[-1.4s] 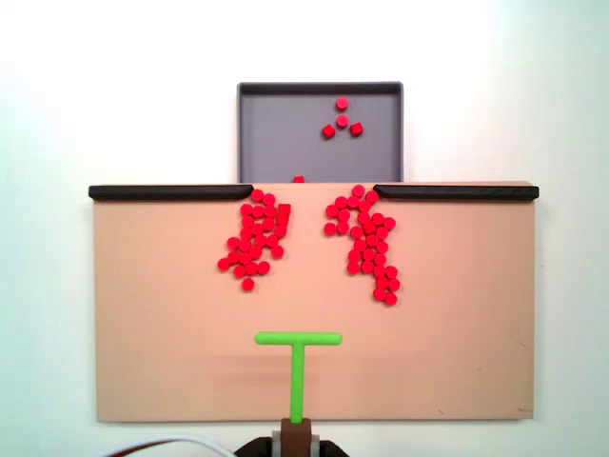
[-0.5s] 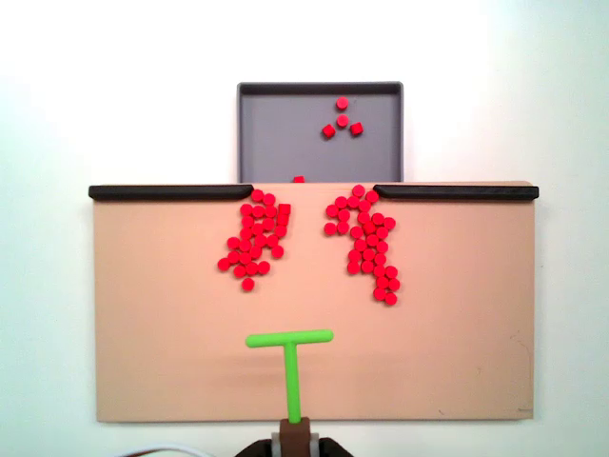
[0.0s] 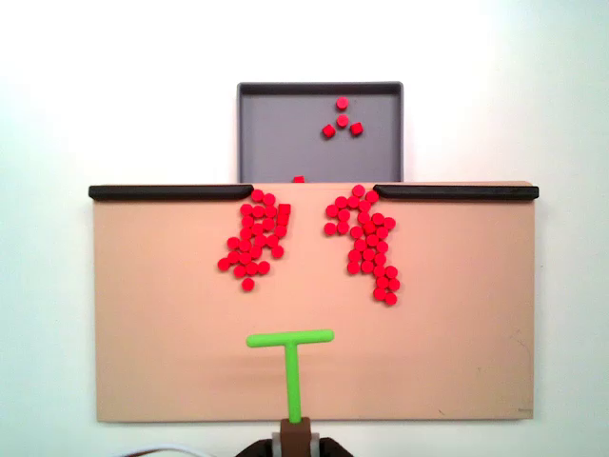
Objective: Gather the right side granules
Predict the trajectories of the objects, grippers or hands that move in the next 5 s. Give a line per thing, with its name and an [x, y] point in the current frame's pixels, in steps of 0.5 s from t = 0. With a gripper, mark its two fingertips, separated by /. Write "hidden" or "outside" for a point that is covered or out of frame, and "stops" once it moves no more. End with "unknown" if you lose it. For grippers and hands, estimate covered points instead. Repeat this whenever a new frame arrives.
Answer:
green T-shaped pusher: [293, 388] [296, 389] [298, 389] [307, 389] [343, 392] [408, 395] [449, 387] [489, 378] [504, 367] [488, 353] [472, 338]
black robot gripper: [273, 440]/[319, 439] [275, 439]/[320, 440] [276, 439]/[322, 440] [283, 439]/[329, 441] [324, 441]/[368, 441] [404, 446]/[445, 433] [457, 431]/[490, 408] [511, 417]/[536, 382] [530, 404]/[552, 364] [514, 387]/[534, 347] [498, 369]/[517, 330]

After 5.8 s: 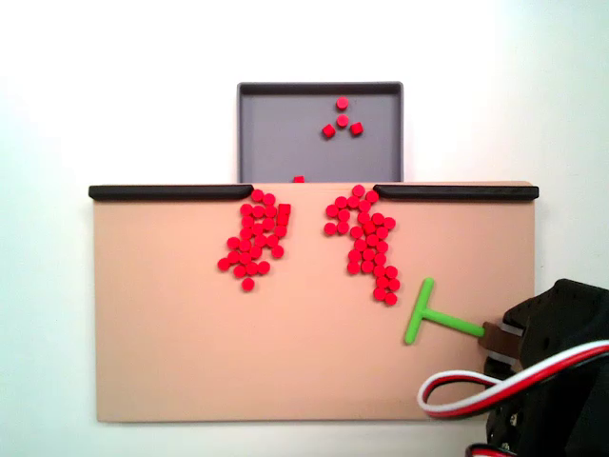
green T-shaped pusher: [462, 327] [465, 318] [450, 309] [436, 303] [423, 299] [408, 294] [397, 289] [382, 288] [377, 290] [390, 337] [342, 389]
cluster of red granules: [366, 243] [366, 243] [365, 242] [363, 242] [360, 241] [354, 240] [350, 239] [343, 238] stops
black robot gripper: [488, 357]/[505, 318] [490, 347]/[506, 308] [476, 338]/[491, 299] [462, 331]/[476, 291] [450, 326]/[463, 286] [433, 322]/[448, 282] [420, 320]/[436, 280] [404, 319]/[420, 279] [399, 322]/[415, 282] [407, 381]/[436, 347] [335, 441]/[379, 428]

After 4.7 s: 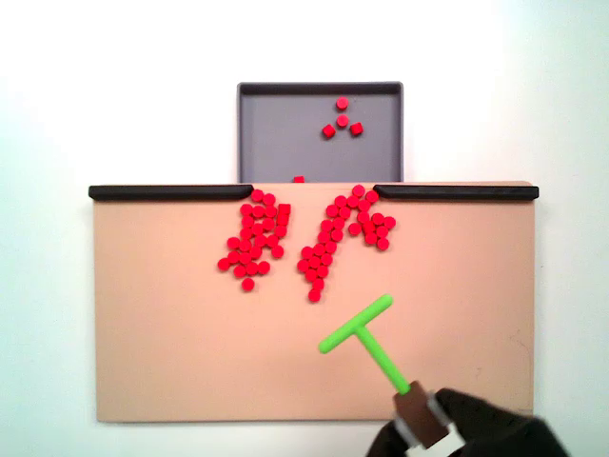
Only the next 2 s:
green T-shaped pusher: [385, 366] [304, 409] [311, 403] [324, 403] [326, 403]
black robot gripper: [395, 422]/[436, 394] [284, 455]/[330, 455] [287, 451]/[332, 454] [302, 451]/[347, 453] [304, 452]/[349, 453]

